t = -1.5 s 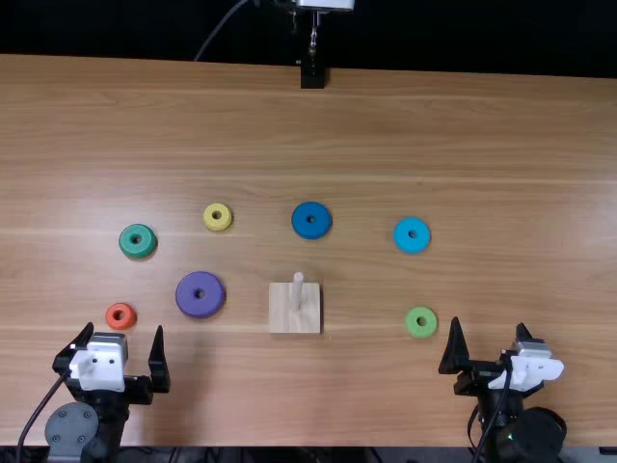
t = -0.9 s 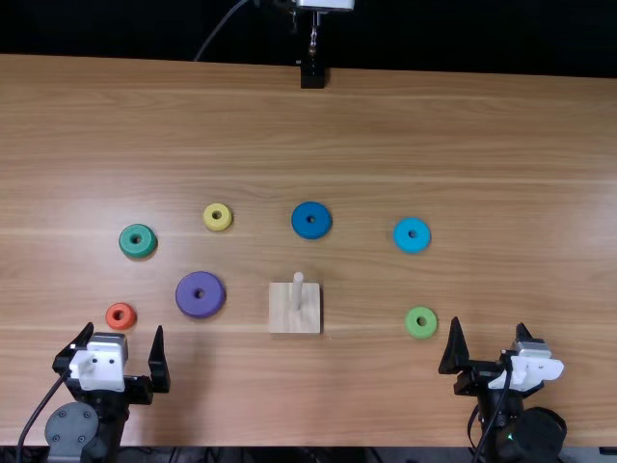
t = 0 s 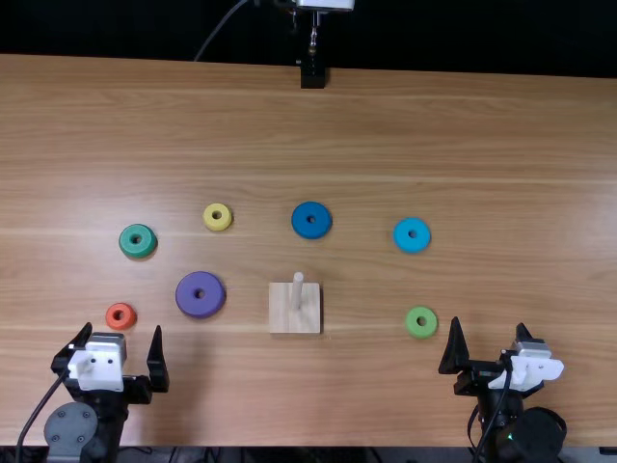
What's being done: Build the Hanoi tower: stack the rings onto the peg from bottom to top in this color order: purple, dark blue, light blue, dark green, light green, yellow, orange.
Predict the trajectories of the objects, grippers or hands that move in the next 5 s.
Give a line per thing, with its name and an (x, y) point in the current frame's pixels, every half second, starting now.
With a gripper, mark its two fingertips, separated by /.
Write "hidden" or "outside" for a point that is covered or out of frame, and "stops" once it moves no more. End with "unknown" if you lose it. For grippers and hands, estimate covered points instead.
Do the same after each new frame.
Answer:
robot's left gripper: (95, 325)/(160, 328) (91, 326)/(157, 328) (93, 292)/(162, 298) (112, 299)/(177, 304) (140, 294)/(200, 310) (167, 276)/(223, 293) (173, 279)/(227, 295) (178, 292)/(231, 308) (178, 298)/(230, 313) (188, 280)/(230, 295) (182, 287)/(225, 301)

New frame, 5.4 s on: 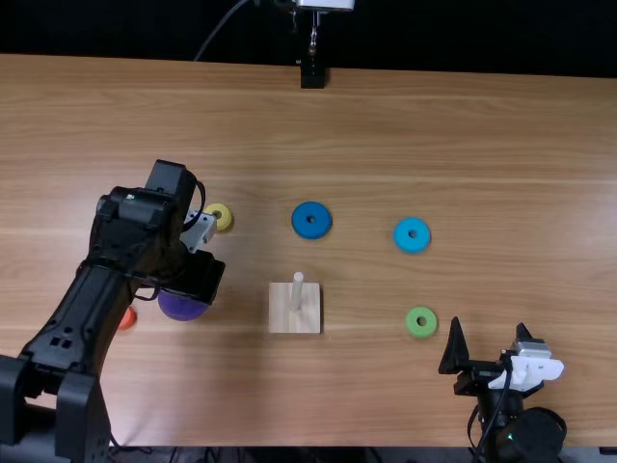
purple ring: (184, 296) (188, 274) (223, 274) (259, 275) (277, 278) (289, 277) (294, 286) (296, 299) (295, 305) stops
robot's left gripper: (163, 284)/(211, 295) (166, 258)/(217, 272) (206, 248)/(260, 264) (240, 255)/(292, 272) (256, 257)/(309, 274) (270, 256)/(322, 273) (276, 259)/(328, 277) (273, 260)/(329, 279) (268, 253)/(328, 273) (185, 179)/(252, 184) (114, 225)/(184, 236)

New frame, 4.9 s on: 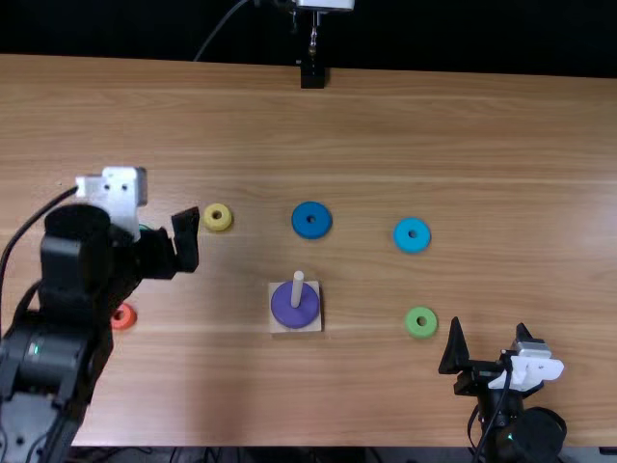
robot's left gripper: (128, 208)/(196, 211) (108, 290)/(175, 307) (100, 314)/(165, 323) (94, 318)/(160, 324) (91, 321)/(157, 323) stops
robot's right gripper: (455, 319)/(518, 323) (455, 319)/(518, 323) (455, 319)/(518, 323) (455, 319)/(517, 323) (455, 319)/(518, 323) (455, 319)/(518, 323) (455, 319)/(518, 323) (455, 319)/(518, 323) (472, 314)/(542, 317) (428, 260)/(497, 250) (343, 209)/(404, 201)

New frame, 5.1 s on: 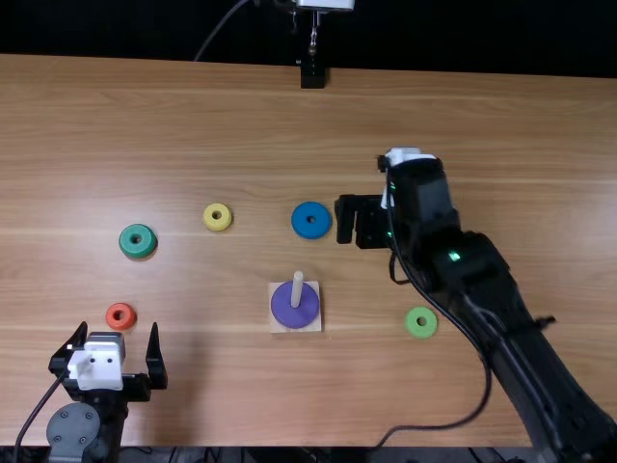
dark blue ring: (311, 220) (311, 220) (311, 220) (311, 220) (311, 220) (312, 220) (313, 220) (313, 220) (325, 225) (327, 218) hidden
robot's right gripper: (331, 203)/(390, 199) (293, 210)/(348, 205) (289, 215)/(342, 210) (287, 218)/(338, 213) (285, 217)/(337, 211) (284, 215)/(336, 209) (286, 224)/(338, 217) (294, 220)/(330, 214) (301, 231)/(339, 223) (305, 211)/(349, 201) (279, 232)/(324, 216)

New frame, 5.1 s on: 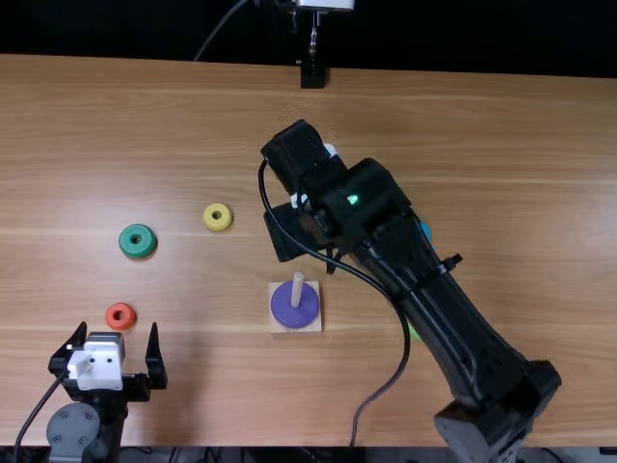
robot's right gripper: (279, 234)/(325, 217) (286, 270)/(331, 250) (283, 281)/(327, 260) (278, 286)/(322, 264) (270, 279)/(314, 257) (271, 287)/(314, 265) (270, 296)/(321, 269) (262, 253)/(321, 229) (340, 202)/(403, 200) (376, 221)/(435, 221) (384, 233)/(440, 232)

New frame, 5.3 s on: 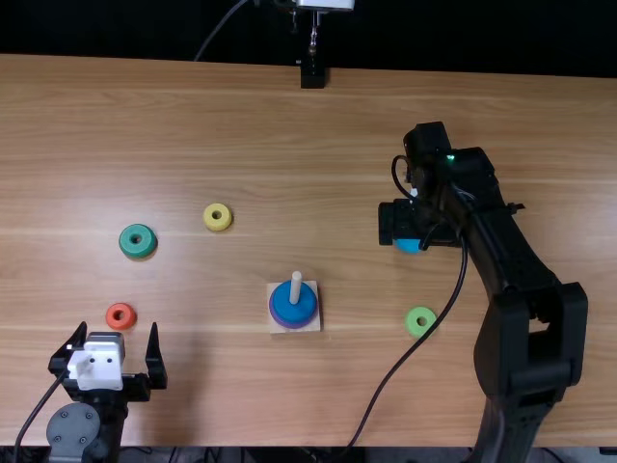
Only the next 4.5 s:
light blue ring: (412, 235) (412, 235) (412, 235) (412, 235) (411, 235) (411, 231) (391, 233) (355, 240) (323, 253) (306, 266)
robot's right gripper: (386, 236)/(441, 236) (384, 226)/(437, 227) (383, 227)/(436, 228) (383, 229)/(435, 230) (389, 231)/(428, 232) (391, 229)/(427, 229) (368, 232)/(407, 226) (328, 242)/(368, 228) (296, 258)/(336, 237) (284, 275)/(324, 251)

